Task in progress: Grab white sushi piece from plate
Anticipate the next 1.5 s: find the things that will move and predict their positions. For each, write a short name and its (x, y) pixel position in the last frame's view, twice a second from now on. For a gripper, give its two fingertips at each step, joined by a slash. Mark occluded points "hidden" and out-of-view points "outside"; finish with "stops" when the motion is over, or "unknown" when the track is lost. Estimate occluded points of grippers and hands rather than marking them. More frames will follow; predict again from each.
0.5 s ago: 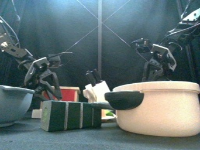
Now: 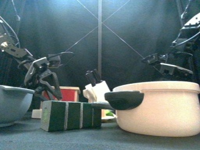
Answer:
robot's right gripper: (160, 99)/(168, 99) (172, 107)/(181, 106) (179, 112)/(187, 110) (178, 112)/(184, 111)

